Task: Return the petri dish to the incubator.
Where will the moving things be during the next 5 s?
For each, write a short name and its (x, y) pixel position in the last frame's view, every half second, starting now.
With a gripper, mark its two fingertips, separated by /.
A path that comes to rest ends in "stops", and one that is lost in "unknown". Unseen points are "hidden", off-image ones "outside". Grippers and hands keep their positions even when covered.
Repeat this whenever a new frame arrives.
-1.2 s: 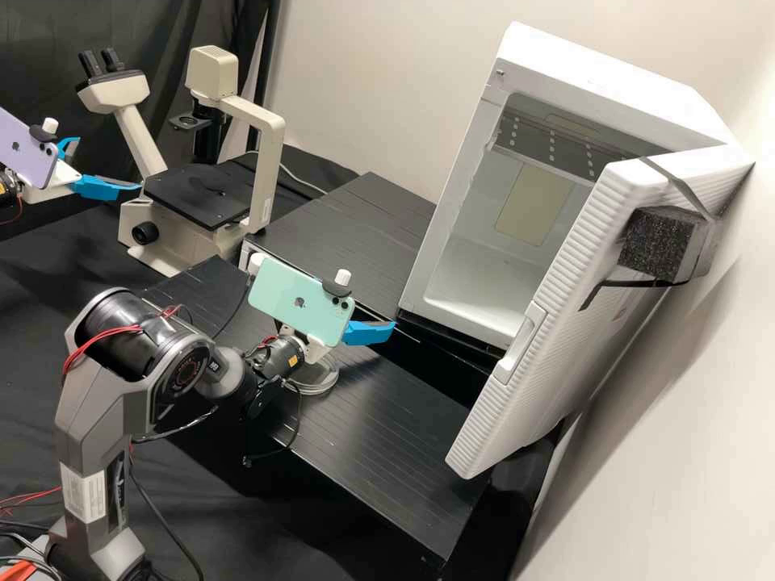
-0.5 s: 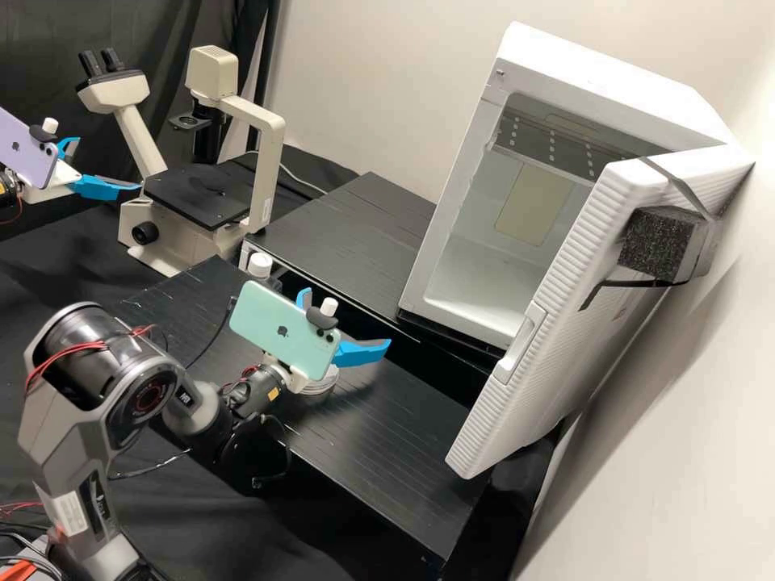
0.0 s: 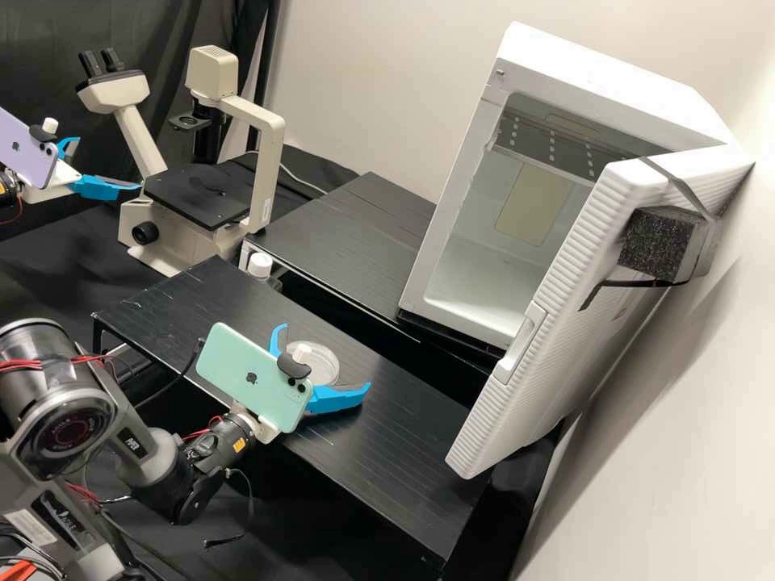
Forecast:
clear petri dish: (309, 369) (309, 369) (309, 369) (309, 369) (309, 369) (309, 369) (308, 368) (307, 366) (305, 365) (319, 367) (395, 368)
robot's right gripper: (364, 389)/(287, 334) (367, 392)/(285, 339) (357, 375)/(267, 326) (337, 400)/(247, 358) (333, 401)/(246, 353) (338, 392)/(248, 351) (332, 378)/(267, 349) (336, 380)/(272, 350) (336, 381)/(272, 351) (340, 382)/(277, 350) (420, 396)/(369, 344)

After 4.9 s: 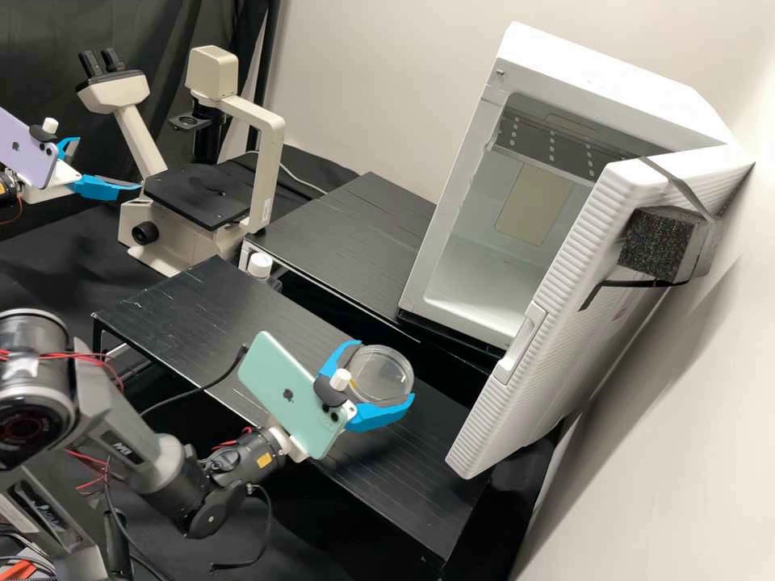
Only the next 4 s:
clear petri dish: (379, 375) (459, 338) (478, 325) (498, 312) (506, 309) (513, 306) stops
robot's right gripper: (402, 403)/(350, 351) (481, 363)/(431, 314) (518, 328)/(469, 285) (533, 330)/(487, 290) (542, 323)/(494, 284) (550, 329)/(482, 278) (548, 339)/(481, 287) (544, 346)/(476, 291) (520, 358)/(447, 296)

